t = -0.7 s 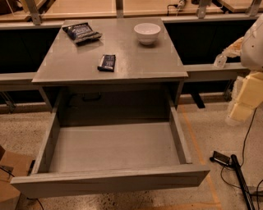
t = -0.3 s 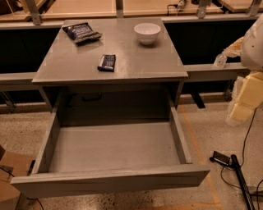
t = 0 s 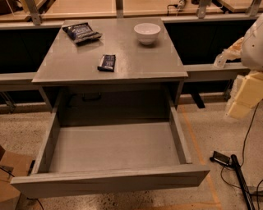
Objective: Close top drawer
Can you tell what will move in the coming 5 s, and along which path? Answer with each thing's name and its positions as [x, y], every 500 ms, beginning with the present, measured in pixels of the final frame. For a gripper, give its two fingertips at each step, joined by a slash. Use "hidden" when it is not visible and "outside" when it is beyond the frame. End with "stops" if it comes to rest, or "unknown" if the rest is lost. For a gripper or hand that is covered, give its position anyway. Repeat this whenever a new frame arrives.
grey top drawer: [113, 142] [113, 142] [113, 142] [113, 142] [113, 142] [113, 142] [113, 142] [113, 142] [113, 140] [113, 137] [113, 132]
robot gripper with yellow fingers: [222, 55]/[228, 119] [218, 87]/[221, 116] [211, 118]/[212, 129] [206, 139]/[206, 144] [201, 144]/[202, 150] [196, 157]/[197, 163] [192, 172]/[194, 177] [188, 186]/[190, 191] [184, 190]/[186, 195] [180, 183]/[182, 188] [174, 170]/[176, 175]

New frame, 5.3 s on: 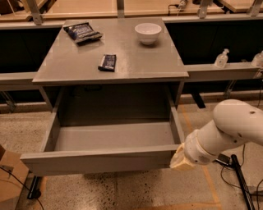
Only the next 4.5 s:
grey top drawer: [113, 128] [112, 117] [112, 110] [112, 105] [112, 100] stops
robot gripper with yellow fingers: [171, 164]/[173, 169] [166, 158]/[168, 162] [161, 150]/[163, 154] [157, 141]/[159, 145] [152, 132]/[154, 136] [151, 122]/[152, 126] [150, 113]/[151, 116] [149, 112]/[150, 115] [149, 112]/[150, 115] [152, 127]/[153, 131]

